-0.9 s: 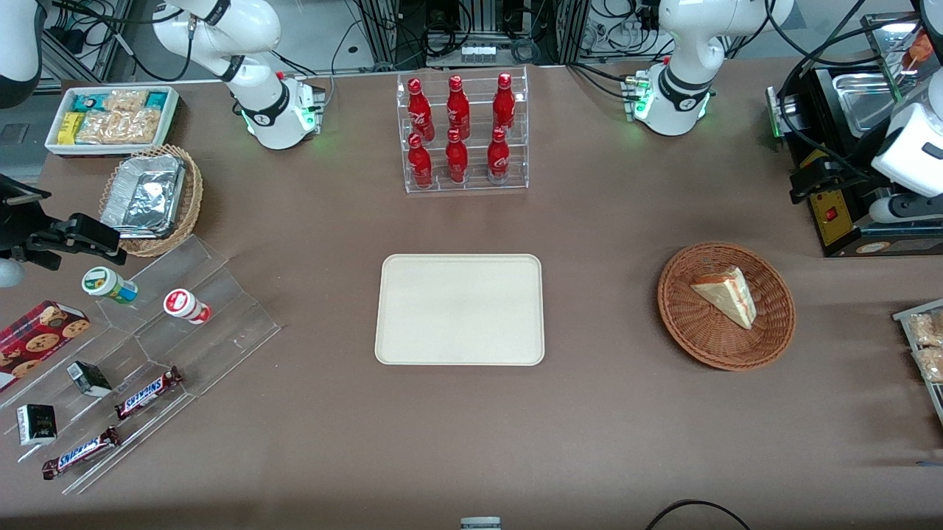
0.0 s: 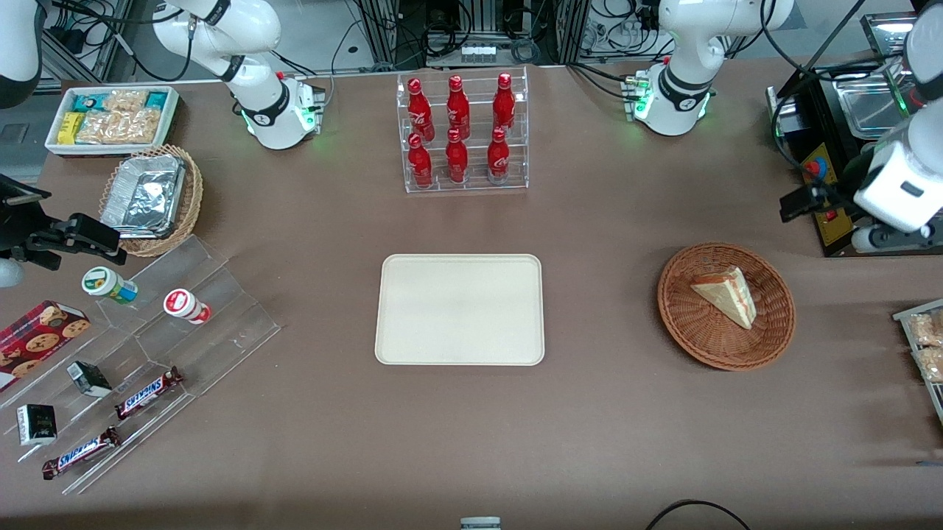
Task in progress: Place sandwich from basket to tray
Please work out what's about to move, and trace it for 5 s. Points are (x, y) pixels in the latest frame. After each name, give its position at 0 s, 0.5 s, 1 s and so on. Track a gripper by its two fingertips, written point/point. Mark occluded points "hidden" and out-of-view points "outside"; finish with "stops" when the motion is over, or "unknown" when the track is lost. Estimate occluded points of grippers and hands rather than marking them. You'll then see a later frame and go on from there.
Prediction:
triangular sandwich: (726, 294) (726, 294) (726, 294) (726, 294) (726, 294) (727, 294) (732, 283) (651, 283) (568, 299) (529, 306) (514, 309)
gripper: (785, 217)/(843, 210) (793, 261)/(842, 249) (774, 287)/(813, 265) (742, 300)/(768, 272) (731, 303)/(754, 276) (720, 297)/(734, 281) (735, 277)/(741, 272) (654, 270)/(662, 268) (558, 286)/(565, 285) (521, 288)/(528, 288) (515, 299)/(522, 299)

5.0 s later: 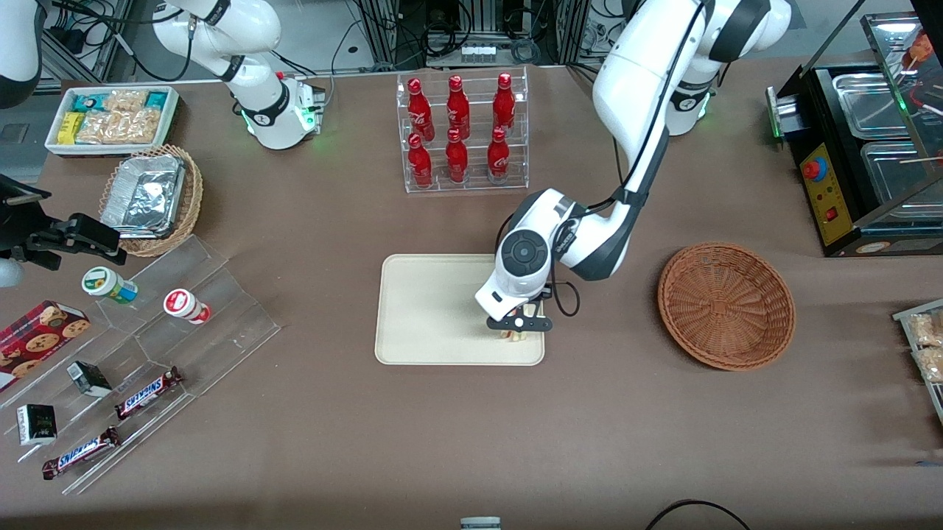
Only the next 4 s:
gripper: (515, 299)/(522, 299) (509, 301)/(522, 301) (499, 303)/(533, 303) (551, 294)/(597, 287) (655, 265)/(708, 259) (756, 220)/(814, 214) (777, 217)/(836, 208) (783, 215)/(843, 210) (784, 213)/(844, 210)

